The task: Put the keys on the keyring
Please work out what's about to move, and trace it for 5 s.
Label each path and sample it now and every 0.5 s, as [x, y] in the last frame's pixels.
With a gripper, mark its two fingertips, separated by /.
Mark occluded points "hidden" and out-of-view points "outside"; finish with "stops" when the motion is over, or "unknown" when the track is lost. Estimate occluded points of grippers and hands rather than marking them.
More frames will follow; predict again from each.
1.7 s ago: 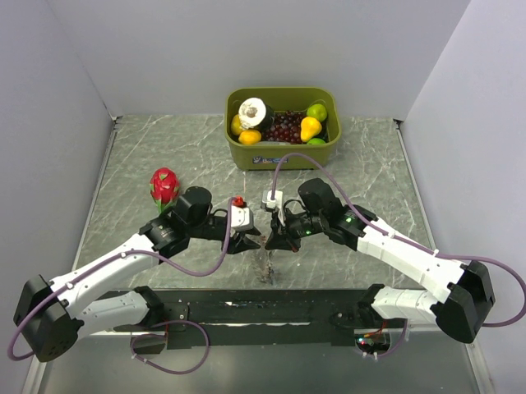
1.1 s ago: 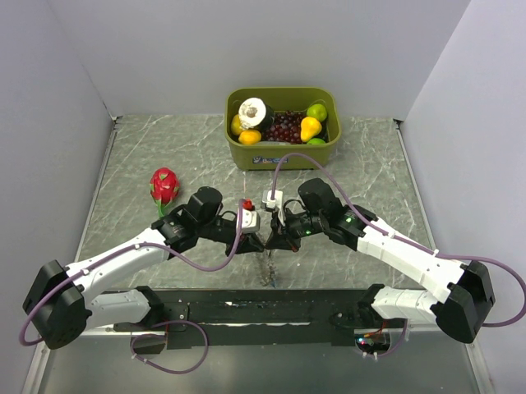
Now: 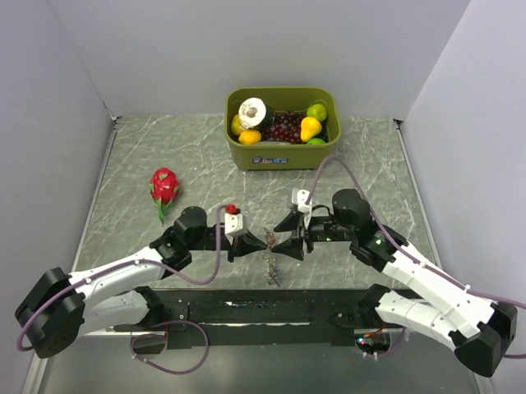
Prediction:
robot's left gripper: [266, 246]/[266, 246] [264, 242]/[264, 242] [265, 244]/[265, 244] [265, 243]/[265, 243] [265, 243]/[265, 243] [266, 241]/[266, 241] [265, 244]/[265, 244] [265, 244]/[265, 244] [265, 244]/[265, 244] [264, 243]/[264, 245] [263, 221]/[264, 236]
robot's right gripper: [271, 249]/[273, 230] [275, 248]/[275, 233] [272, 244]/[272, 239] [272, 243]/[272, 243] [271, 245]/[271, 245] [275, 250]/[275, 236] [276, 245]/[275, 232] [264, 246]/[264, 235] [263, 243]/[263, 238] [263, 240]/[263, 240] [266, 242]/[266, 242]

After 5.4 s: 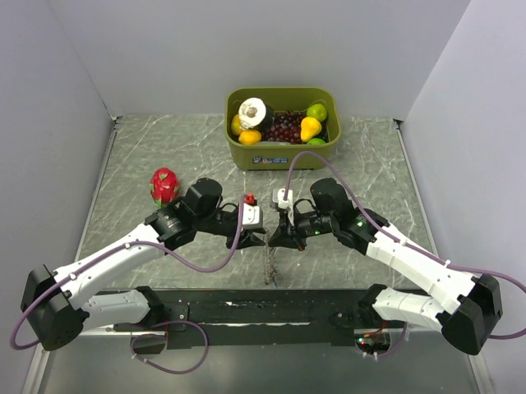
large metal keyring with keys: [269, 259] [266, 255] [266, 259] [267, 258] [265, 250] [262, 250] [266, 250] [264, 249] stops
robot's left gripper: [265, 233]/[265, 244] [267, 239]/[266, 248] [269, 244]/[269, 244] [266, 248]/[266, 248] [263, 239]/[263, 239] stops
robot's right gripper: [268, 244]/[268, 244] [268, 243]/[268, 243] [268, 244]/[268, 244] [271, 239]/[272, 226] [275, 241]/[276, 225] [273, 242]/[273, 226] [269, 237]/[269, 228] [268, 238]/[268, 231] [268, 240]/[268, 233] [264, 242]/[264, 235] [261, 239]/[262, 232]

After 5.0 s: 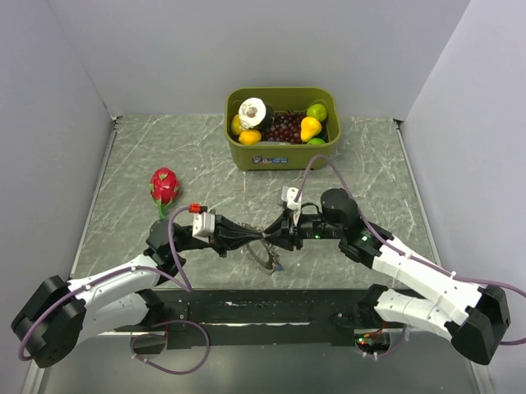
large metal keyring with keys: [261, 249] [259, 250] [264, 249] [265, 252] [264, 254] [264, 255] [265, 256] [267, 257] [270, 255] [267, 255] [262, 255]
robot's left gripper: [262, 235]/[262, 235] [261, 235]/[261, 235] [261, 237]/[261, 237] [262, 239]/[262, 239] [263, 240]/[263, 240] [265, 226]/[264, 240] [264, 239]/[263, 248] [269, 246]/[269, 246] [270, 246]/[270, 246] [270, 241]/[270, 241] [268, 240]/[268, 240]
robot's right gripper: [263, 239]/[264, 232] [272, 241]/[276, 223] [268, 248]/[268, 240] [266, 245]/[266, 236] [265, 242]/[265, 242] [268, 243]/[268, 243] [269, 243]/[269, 243] [269, 245]/[269, 245] [271, 245]/[272, 234] [272, 243]/[273, 231] [272, 238]/[272, 235]

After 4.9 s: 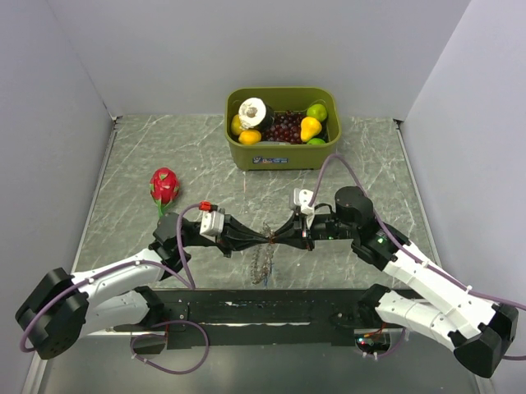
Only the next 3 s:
large metal keyring with keys: [263, 254] [261, 255] [263, 256] [261, 244] [268, 241] [276, 206] [270, 206]
robot's left gripper: [269, 240]/[269, 240] [268, 240]/[268, 240] [267, 238]/[267, 238] [262, 235]/[262, 235] [268, 228]/[268, 228] [275, 197]/[275, 197] [261, 223]/[270, 235]
robot's right gripper: [272, 238]/[272, 236] [270, 239]/[270, 237] [271, 246]/[272, 231] [279, 248]/[286, 217] [277, 243]/[287, 213] [278, 240]/[288, 213] [276, 242]/[286, 217]

